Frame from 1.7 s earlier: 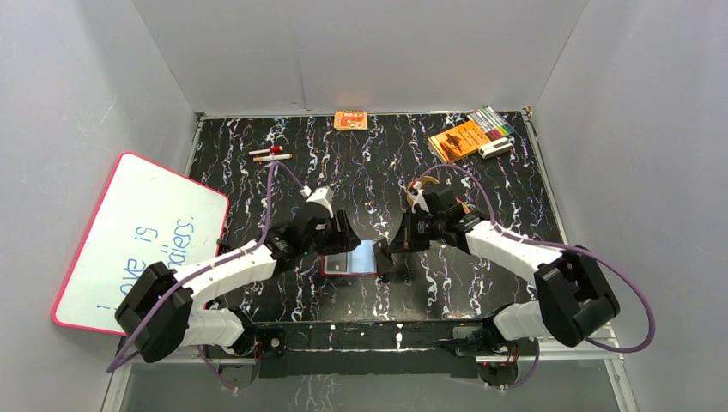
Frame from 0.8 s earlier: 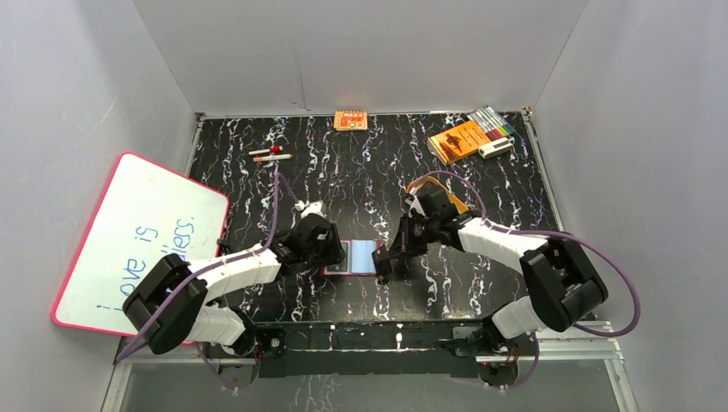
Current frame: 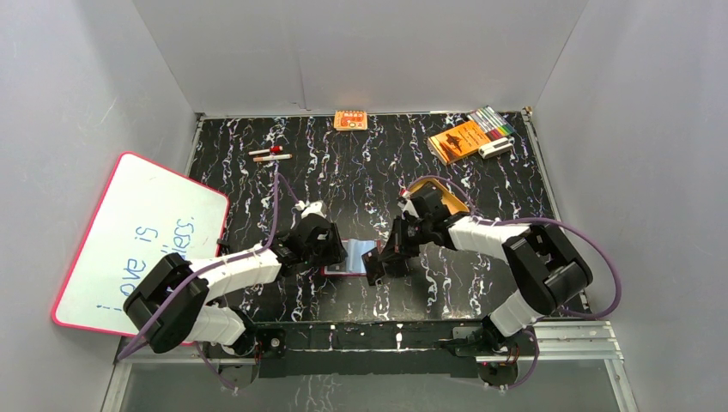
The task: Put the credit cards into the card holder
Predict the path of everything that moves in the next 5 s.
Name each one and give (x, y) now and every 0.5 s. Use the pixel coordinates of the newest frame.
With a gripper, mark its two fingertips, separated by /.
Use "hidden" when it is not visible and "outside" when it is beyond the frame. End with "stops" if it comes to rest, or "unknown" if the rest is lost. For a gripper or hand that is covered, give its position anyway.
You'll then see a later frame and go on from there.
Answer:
black credit card: (373, 266) (368, 265) (364, 264) (366, 263) (364, 263) (357, 262) (346, 262) (341, 255) (345, 252) (348, 256) (348, 258)
robot's left gripper: (332, 256)/(345, 253) (330, 256)/(348, 253) (335, 256)/(345, 254) (336, 254)/(342, 253) (336, 254)/(342, 253) (328, 256)/(344, 253) (319, 250)/(336, 246) (321, 253)/(330, 251) (314, 261)/(318, 260) (311, 261)/(315, 259) (306, 263)/(311, 261)
robot's right gripper: (379, 259)/(379, 259) (370, 256)/(370, 256) (368, 256)/(368, 256) (371, 251)/(371, 251) (370, 256)/(370, 256) (361, 254)/(361, 254) (348, 251)/(348, 251) (347, 247)/(347, 247) (352, 248)/(352, 248) (352, 249)/(352, 249) (355, 254)/(355, 254)

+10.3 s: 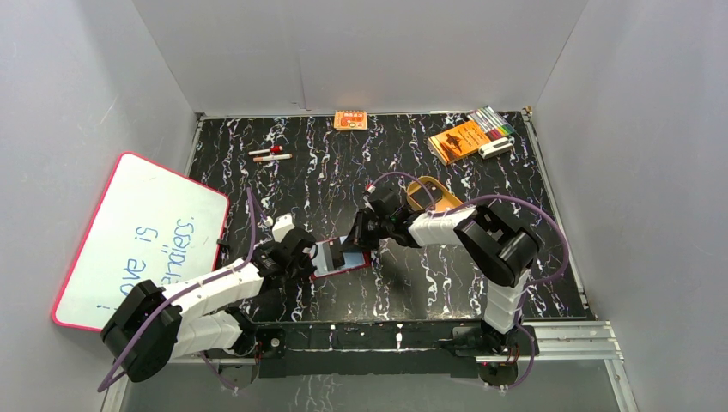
robot's left gripper: (306, 266)/(310, 264) (305, 266)/(310, 264) (298, 265)/(304, 263) (302, 259)/(305, 257) (306, 257)/(309, 256) (302, 253)/(310, 250) (288, 246)/(311, 235) (287, 253)/(311, 242) stops
robot's right gripper: (341, 249)/(341, 249) (335, 252)/(335, 252) (332, 252)/(339, 254) (331, 253)/(338, 255) (328, 257)/(334, 258) (333, 244)/(350, 246) (417, 190)/(431, 199) (435, 192)/(447, 207) (430, 193)/(441, 208) stops

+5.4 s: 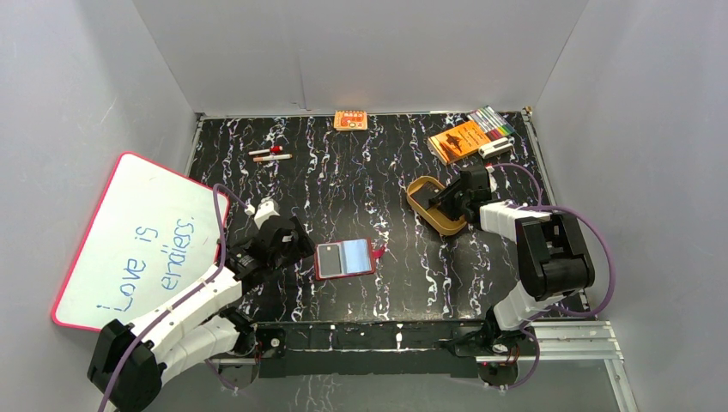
black credit card: (428, 196) (428, 196) (428, 195) (420, 196) (404, 198) (388, 201) (380, 227) (375, 256) (375, 259) (367, 264) (356, 265)
robot's left gripper: (289, 254)/(312, 243) (289, 253)/(312, 243) (289, 255)/(312, 245) (290, 255)/(313, 245) (286, 253)/(309, 243) (290, 251)/(313, 241) (309, 252)/(329, 245) (307, 257)/(327, 249) stops
robot's right gripper: (433, 197)/(440, 207) (434, 199)/(437, 204) (437, 198)/(438, 199) (438, 194)/(438, 194) (443, 185)/(443, 185) (408, 177)/(408, 177) (379, 246)/(379, 246) (380, 251)/(380, 251) (380, 253)/(380, 253) (372, 258)/(372, 258) (359, 258)/(359, 258)

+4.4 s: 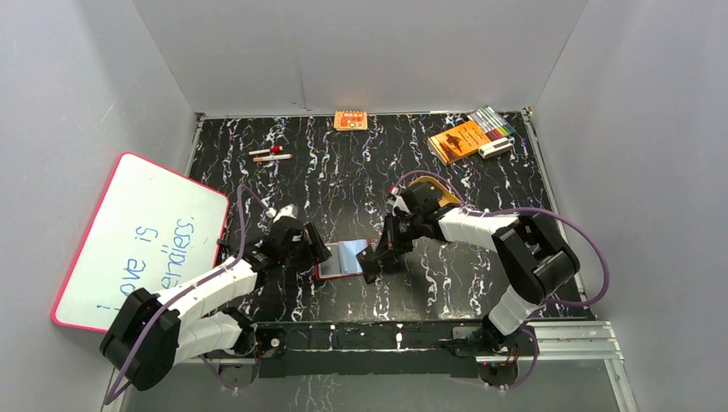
black credit card: (369, 264) (357, 265) (347, 266) (339, 267) (336, 267) (337, 267) (342, 264) (344, 265) (336, 270) (336, 265) (340, 256)
robot's left gripper: (309, 261)/(329, 253) (310, 261)/(330, 254) (309, 262)/(328, 255) (306, 261)/(325, 253) (314, 256)/(326, 251) (320, 248)/(324, 247) (318, 248)/(322, 247) (317, 248)/(320, 247) (308, 241)/(318, 237) (308, 256)/(313, 254) (304, 261)/(307, 259)
robot's right gripper: (374, 257)/(374, 257) (361, 257)/(361, 257) (351, 256)/(351, 256) (342, 258)/(342, 258) (340, 259)/(340, 259) (340, 260)/(340, 260) (349, 246)/(349, 246) (349, 258)/(349, 258) (339, 262)/(339, 262) (345, 250)/(345, 250) (345, 251)/(345, 251)

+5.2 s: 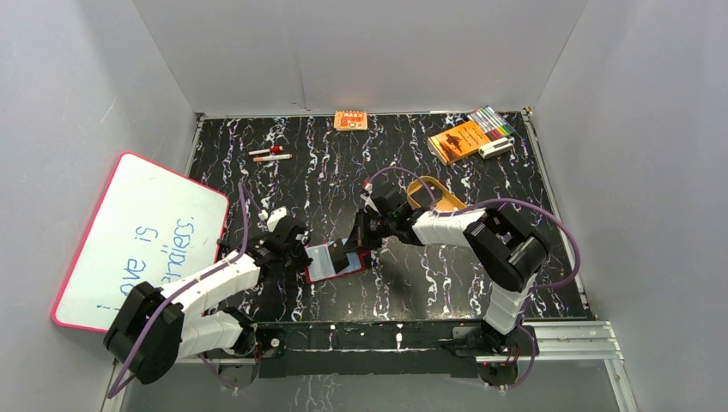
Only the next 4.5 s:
black credit card: (338, 256) (337, 253) (335, 251) (335, 250) (334, 256) (332, 258) (329, 259) (326, 263) stops
robot's left gripper: (304, 261)/(307, 259) (303, 261)/(307, 259) (303, 260)/(306, 259) (303, 260)/(306, 259) (303, 260)/(306, 259) (303, 261)/(306, 259) (302, 261)/(306, 260) (299, 263)/(304, 260) (287, 268)/(291, 266) (305, 259)/(306, 258)
robot's right gripper: (343, 250)/(343, 250) (342, 249)/(342, 249) (341, 243)/(341, 243) (340, 246)/(340, 246) (340, 251)/(340, 251) (337, 253)/(337, 253) (336, 253)/(336, 253) (331, 258)/(331, 258) stops

